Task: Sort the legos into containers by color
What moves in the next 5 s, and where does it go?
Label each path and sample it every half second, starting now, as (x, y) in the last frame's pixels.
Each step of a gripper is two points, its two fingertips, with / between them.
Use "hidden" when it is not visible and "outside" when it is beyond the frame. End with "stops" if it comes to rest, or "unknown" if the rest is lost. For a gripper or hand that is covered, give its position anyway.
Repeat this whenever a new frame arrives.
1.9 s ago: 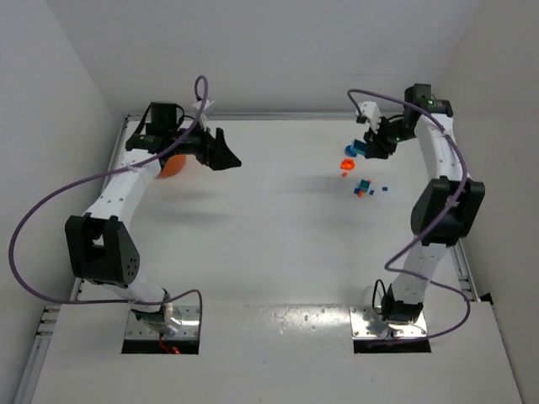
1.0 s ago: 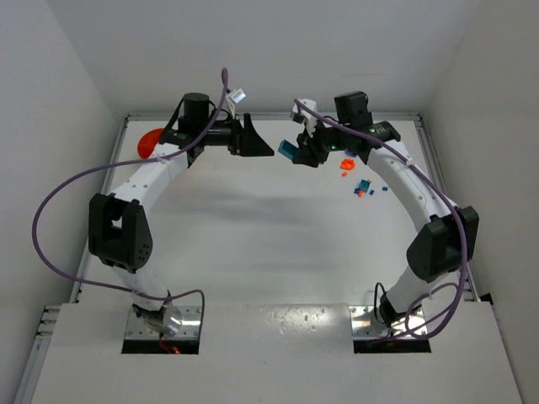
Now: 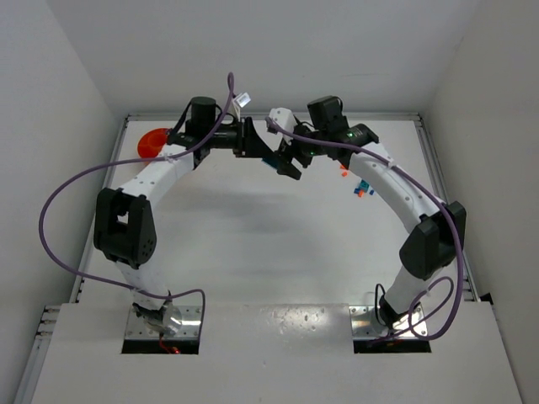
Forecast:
long teal brick: (271, 162) (216, 139) (126, 110) (130, 130) (139, 129) (144, 134) hidden hidden hidden hidden hidden
robot's left gripper: (271, 154)/(273, 154) (208, 131)/(212, 130) (116, 103)/(122, 103) (123, 123)/(129, 123) (134, 123)/(140, 123) (140, 128)/(146, 129) (139, 131)/(153, 131) (127, 88)/(153, 91) (166, 118)/(191, 126) (173, 124)/(196, 131) (173, 124)/(196, 131)
robot's right gripper: (279, 170)/(288, 147) (293, 171)/(305, 148) (300, 174)/(315, 155) (299, 177)/(313, 159) (296, 177)/(311, 160) (296, 177)/(310, 160) (297, 176)/(312, 160) (343, 174)/(362, 167) (354, 184)/(372, 178) (356, 189)/(371, 181) (363, 189)/(376, 181)

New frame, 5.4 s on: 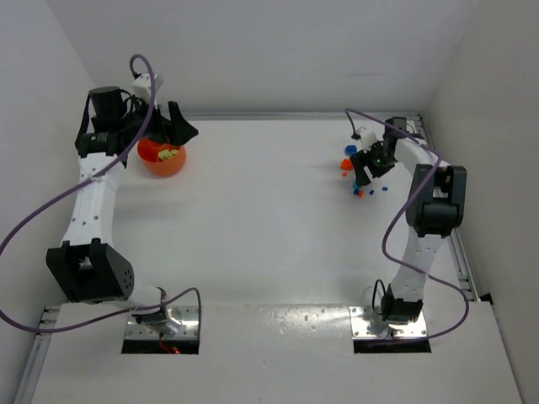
short teal brick: (360, 184) (360, 184) (359, 184) hidden (293, 175) (283, 171) (281, 172) (279, 174) (277, 174) (248, 164) (173, 132)
robot's left gripper: (174, 124)/(196, 131) (174, 125)/(197, 131) (175, 124)/(197, 130) (180, 129)/(201, 135) (234, 169)/(248, 184) (261, 176)/(273, 195) (266, 165)/(277, 180) (270, 167)/(280, 182) (276, 173)/(280, 181) (254, 169)/(258, 174) (165, 130)/(171, 133)
robot's right gripper: (359, 184)/(373, 174) (356, 185)/(370, 178) (356, 187)/(364, 183) (352, 186)/(357, 183) (296, 174)/(297, 175) (282, 170)/(282, 173) (281, 172)/(280, 174) (278, 175)/(278, 178) (275, 176)/(275, 179) (301, 152)/(299, 158) (320, 147)/(318, 152)

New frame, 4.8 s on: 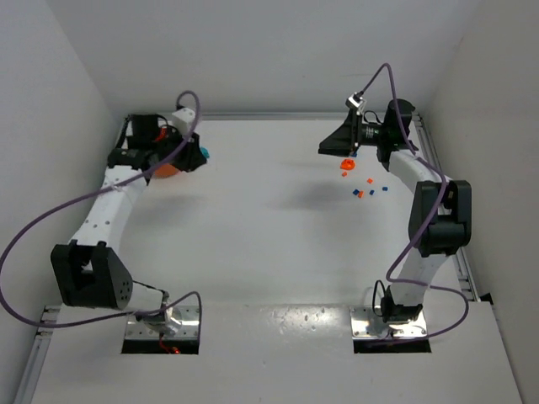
short teal brick: (204, 153) (151, 123) (143, 129) (142, 132) hidden hidden hidden hidden hidden hidden hidden
robot's left gripper: (200, 156)/(206, 159) (140, 126)/(146, 128) (140, 134)/(146, 136) (139, 136)/(145, 137) (135, 132)/(148, 134) (124, 101)/(151, 111) (146, 117)/(175, 127) (157, 139)/(184, 146) stops
robot's right gripper: (320, 146)/(318, 151) (320, 149)/(318, 154) (320, 152)/(318, 156) (319, 154)/(318, 158) (319, 155)/(318, 160) (321, 165)/(327, 166) (346, 175)/(362, 169) (347, 157)/(365, 153) (342, 149)/(363, 147) (344, 156)/(360, 154) (349, 155)/(354, 154)

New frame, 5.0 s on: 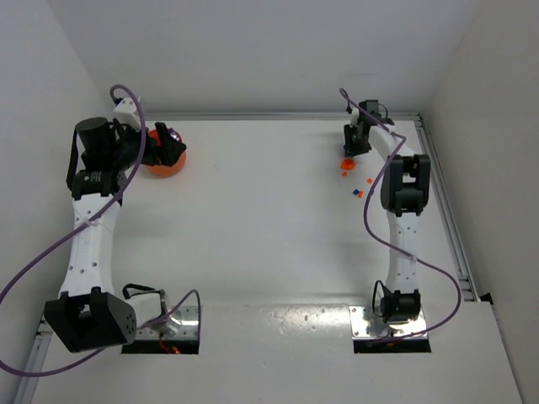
round blue lego piece: (349, 152) (348, 149) (348, 148) (349, 148) (349, 148) (349, 148) hidden (332, 167) (307, 187) (291, 212) hidden
round orange lego piece: (347, 164) (349, 169) (349, 172) (349, 172) (349, 172) (349, 172) (349, 172) (347, 182) stops
tiny orange lego: (344, 174) (344, 178) (344, 179) (344, 179) (344, 179) (344, 179) (344, 179) (339, 186) (338, 188) hidden hidden
robot's left gripper: (157, 140)/(184, 145) (166, 145)/(190, 153) (168, 144)/(192, 152) (170, 146)/(194, 153) (170, 146)/(194, 153) (169, 146)/(193, 152) (169, 146)/(193, 152) (186, 154)/(206, 165) (236, 188)/(243, 209) (263, 198)/(264, 221) (285, 217)/(282, 229)
robot's right gripper: (349, 155)/(354, 154) (349, 160)/(349, 160) (341, 145)/(360, 144) (343, 140)/(364, 139) (342, 149)/(362, 149) (347, 148)/(358, 147) (346, 156)/(353, 155) (335, 176)/(340, 175) (305, 194)/(305, 192) (295, 220)/(295, 220) (289, 230)/(290, 229)

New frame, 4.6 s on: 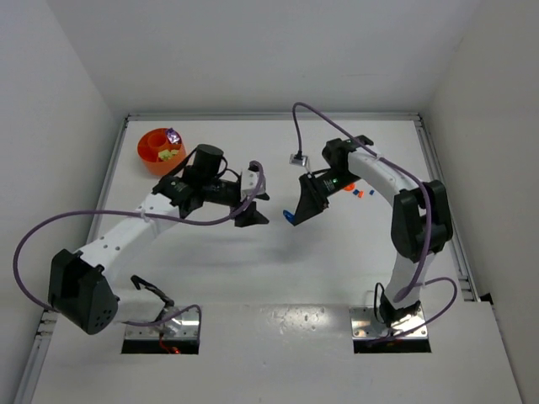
round blue lego piece: (290, 217) hidden hidden (268, 222) (240, 188) (161, 148) (148, 147) (144, 151) (144, 154) (146, 156) (149, 158)
robot's left gripper: (269, 199)/(268, 221) (285, 220)/(283, 230) (285, 226)/(285, 228) (268, 219)/(268, 221) (237, 188)/(238, 188) (155, 141)/(156, 141) (134, 152)/(136, 151) (132, 152)/(133, 151) (144, 150)/(145, 149) (144, 157)/(147, 152) (141, 138)/(145, 133)
robot's right gripper: (293, 224)/(293, 223) (289, 231)/(290, 230) (289, 234)/(290, 233) (297, 226)/(299, 220) (308, 197)/(318, 189) (308, 192)/(319, 183) (307, 193)/(318, 185) (307, 193)/(318, 185) (307, 195)/(317, 187) stops

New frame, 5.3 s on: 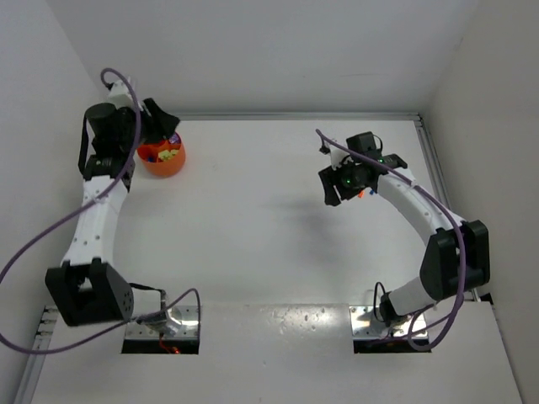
tiny blue lego: hidden (385, 189) (385, 189) (385, 189) (385, 189) hidden hidden (372, 193) (340, 179) (299, 196) (284, 215)
robot's left gripper: (163, 120)/(176, 118) (200, 141)/(213, 151) (206, 147)/(218, 158) (209, 144)/(220, 156) (210, 144)/(221, 155) (210, 144)/(221, 155) (209, 142)/(221, 152) (206, 142)/(222, 152) (228, 165)/(235, 179) (259, 193)/(260, 213) (269, 201)/(268, 214)
robot's right gripper: (328, 201)/(341, 193) (369, 185)/(376, 182) (387, 185)/(392, 180) (386, 185)/(391, 178) (385, 191)/(389, 184) (386, 191)/(388, 187) (385, 196)/(386, 195) (379, 199)/(379, 199) (341, 184)/(341, 183) (300, 199)/(300, 199) (286, 218)/(286, 218)

